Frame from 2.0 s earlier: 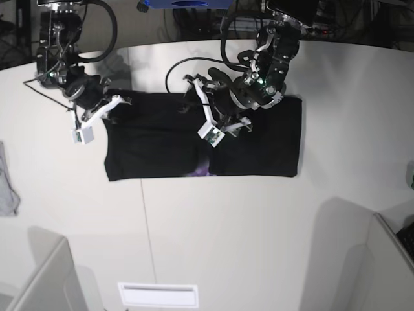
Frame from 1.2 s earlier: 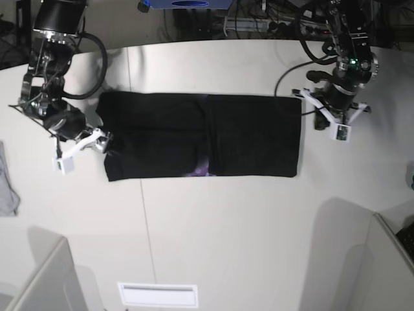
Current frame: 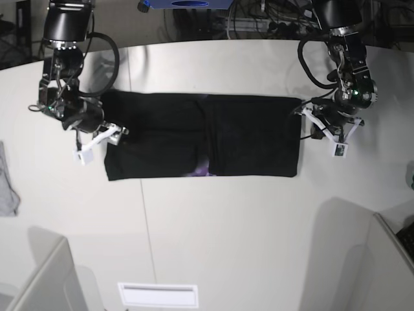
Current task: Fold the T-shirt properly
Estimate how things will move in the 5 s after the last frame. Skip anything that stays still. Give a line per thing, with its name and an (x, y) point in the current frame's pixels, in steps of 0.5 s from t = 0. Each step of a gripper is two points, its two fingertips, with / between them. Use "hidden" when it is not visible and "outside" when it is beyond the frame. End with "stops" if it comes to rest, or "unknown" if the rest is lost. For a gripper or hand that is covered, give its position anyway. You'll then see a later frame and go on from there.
black T-shirt with orange and purple print: (203, 135) (203, 136) (208, 136) (221, 134) (232, 136) (237, 134) (238, 131) stops
robot's left gripper: (311, 138)/(311, 138) (309, 136)/(309, 136) (288, 134)/(288, 134) (280, 135)/(280, 135) (278, 133)/(278, 132) (279, 128)/(279, 128) (304, 100)/(304, 100) (344, 77)/(344, 77) (343, 75)/(343, 75) (339, 74)/(339, 74) (332, 121)/(300, 114)
robot's right gripper: (134, 142)/(117, 134) (124, 142)/(123, 141) (145, 151)/(143, 151) (185, 147)/(183, 147) (222, 154)/(220, 154) (248, 140)/(246, 140) (247, 133)/(246, 133) (271, 135)/(253, 136) (295, 128)/(277, 134) (289, 133)/(287, 134) (188, 157)/(188, 157)

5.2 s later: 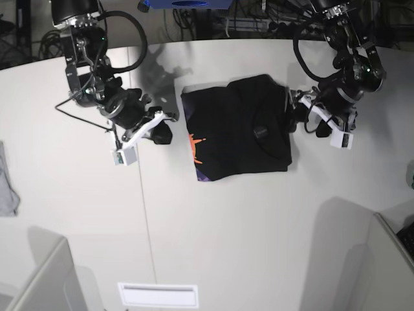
black T-shirt with orange and purple print: (237, 128) (237, 128) (234, 126) (235, 120) (235, 115) (232, 120) (214, 122) (210, 119) (208, 114) stops
robot's left gripper: (316, 134)/(285, 129) (286, 141)/(259, 144) (266, 139)/(262, 139) (256, 146)/(253, 143) (234, 146)/(234, 141) (221, 141)/(222, 136) (198, 137)/(200, 133) (194, 139)/(196, 134) (181, 163)/(195, 135) (182, 176)/(192, 144) (219, 223)/(213, 200)
robot's right gripper: (168, 148)/(168, 148) (147, 140)/(147, 140) (136, 133)/(136, 133) (101, 114)/(101, 114) (95, 83)/(95, 83) (98, 75)/(98, 75) (98, 76)/(98, 76) (98, 75)/(98, 75) (98, 75)/(98, 75) (97, 72)/(97, 72) (92, 71)/(92, 71)

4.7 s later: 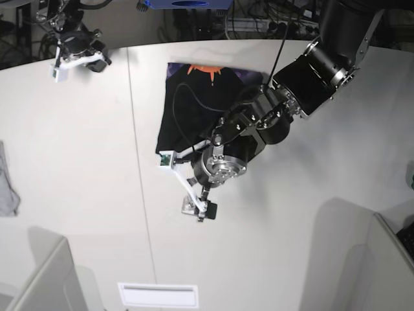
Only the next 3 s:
robot's left gripper: (191, 203)/(196, 169) (243, 196)/(243, 196) (271, 130)/(271, 130) (277, 57)/(277, 57) (280, 6)/(280, 6) outside outside
robot's right gripper: (97, 71)/(97, 71) (89, 80)/(89, 80) (78, 81)/(78, 81) (95, 66)/(95, 66) (107, 8)/(107, 8) outside outside

